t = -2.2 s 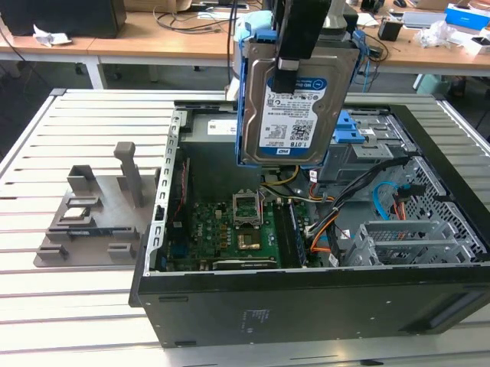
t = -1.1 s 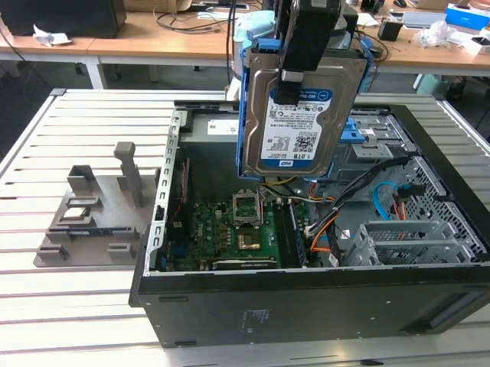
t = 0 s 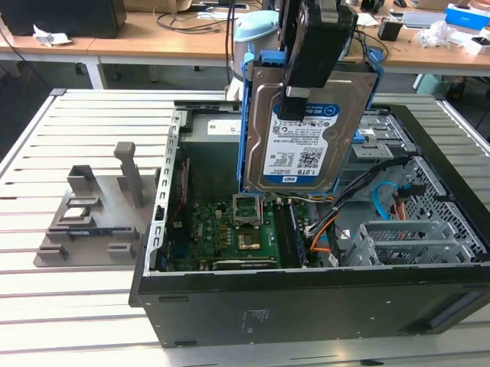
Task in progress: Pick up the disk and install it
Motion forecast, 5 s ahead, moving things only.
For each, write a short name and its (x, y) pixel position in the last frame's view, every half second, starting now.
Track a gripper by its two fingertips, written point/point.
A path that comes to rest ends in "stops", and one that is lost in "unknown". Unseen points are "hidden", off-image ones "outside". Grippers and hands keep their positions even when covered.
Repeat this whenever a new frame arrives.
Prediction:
hard disk in blue caddy: (305, 126) (308, 132) (310, 139) (313, 146) (315, 153) (319, 162) (322, 166) (330, 169) (351, 169) (375, 168) (400, 168)
black two-finger gripper: (291, 118)/(289, 104) (293, 124)/(291, 110) (295, 132)/(292, 117) (297, 140)/(294, 125) (299, 148)/(297, 133) (302, 158)/(299, 141) (303, 162)/(300, 146) (312, 165)/(308, 148) (336, 165)/(331, 148) (363, 164)/(357, 148) (392, 164)/(384, 148)

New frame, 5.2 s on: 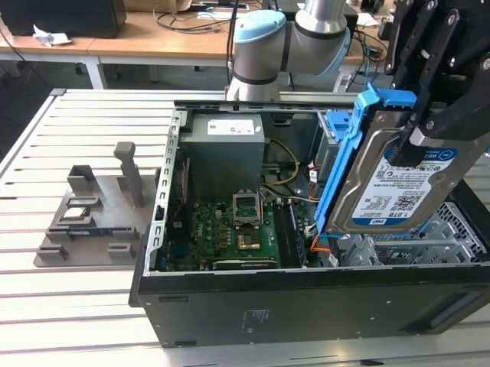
hard disk in blue caddy: (410, 167) (427, 168) (444, 168) (462, 168) (460, 171) (459, 173) (458, 175) (457, 178) (456, 178) stops
black two-finger gripper: (403, 164)/(395, 148) (425, 164)/(416, 148) (447, 164)/(437, 148) (469, 164)/(458, 148) (468, 167)/(457, 151) (466, 169)/(456, 154) (465, 172)/(455, 157) (463, 175)/(453, 159) (462, 175)/(452, 160) (461, 176)/(451, 161) (459, 178)/(449, 162)

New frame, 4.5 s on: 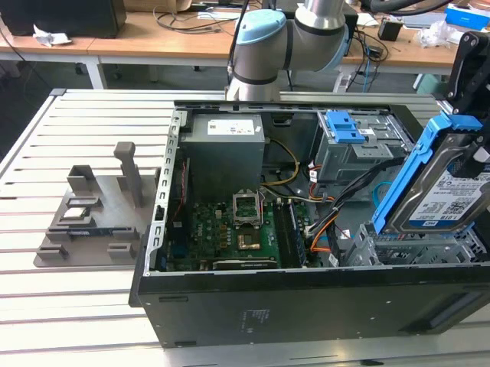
hard disk in blue caddy: (455, 179) (453, 181) (450, 184) (445, 188) (441, 193) (436, 197) (432, 202) (428, 207) (423, 212) (417, 219) (410, 228)
black two-finger gripper: (461, 176)/(451, 161) (459, 178)/(449, 162) (455, 181)/(445, 166) (450, 185)/(440, 170) (445, 190)/(436, 175) (439, 195)/(431, 180) (435, 200)/(426, 185) (430, 206)/(422, 191) (426, 211)/(418, 197) (423, 214)/(415, 198) (421, 216)/(413, 199)

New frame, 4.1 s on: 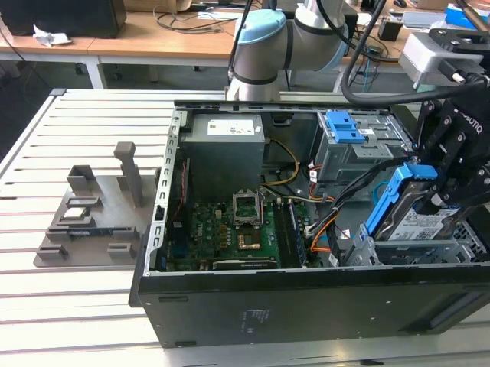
hard disk in blue caddy: (423, 213) (416, 221) (409, 230) (402, 238) (395, 247) stops
black two-finger gripper: (425, 213)/(417, 198) (423, 214)/(415, 199) (421, 216)/(412, 199) (419, 218)/(410, 200) (417, 219)/(407, 200) (413, 213)/(410, 206) (413, 213)/(410, 206) (415, 216)/(408, 203) (417, 219)/(407, 199) (417, 217)/(408, 197) (418, 214)/(408, 195)

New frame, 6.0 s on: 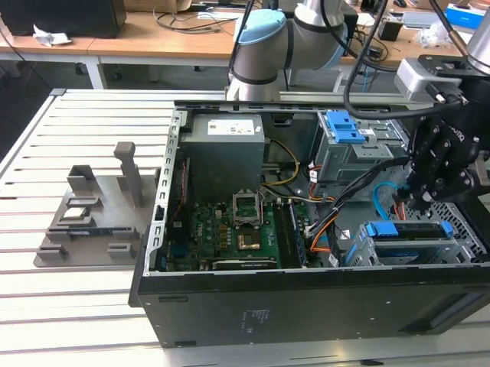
black two-finger gripper: (418, 209)/(408, 190) (419, 204)/(408, 185) (419, 198)/(409, 179) (420, 194)/(409, 175) (419, 196)/(408, 177) (421, 196)/(412, 180) (418, 193)/(415, 186) (422, 202)/(418, 196) (426, 213)/(423, 208) (428, 218)/(424, 213) (428, 221)/(424, 216)

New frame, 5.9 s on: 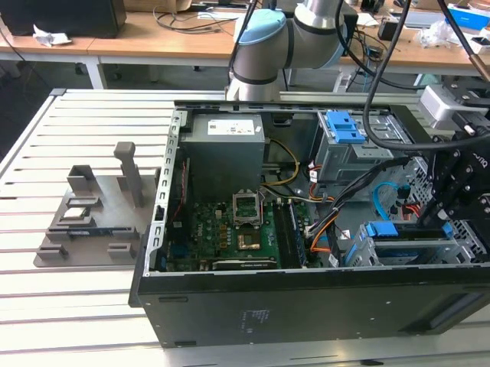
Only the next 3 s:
black two-finger gripper: (429, 226)/(425, 221) (430, 226)/(426, 221) (430, 227)/(426, 222) (430, 228)/(426, 223) (430, 229)/(426, 224) (435, 219)/(432, 213) (443, 205)/(439, 200)

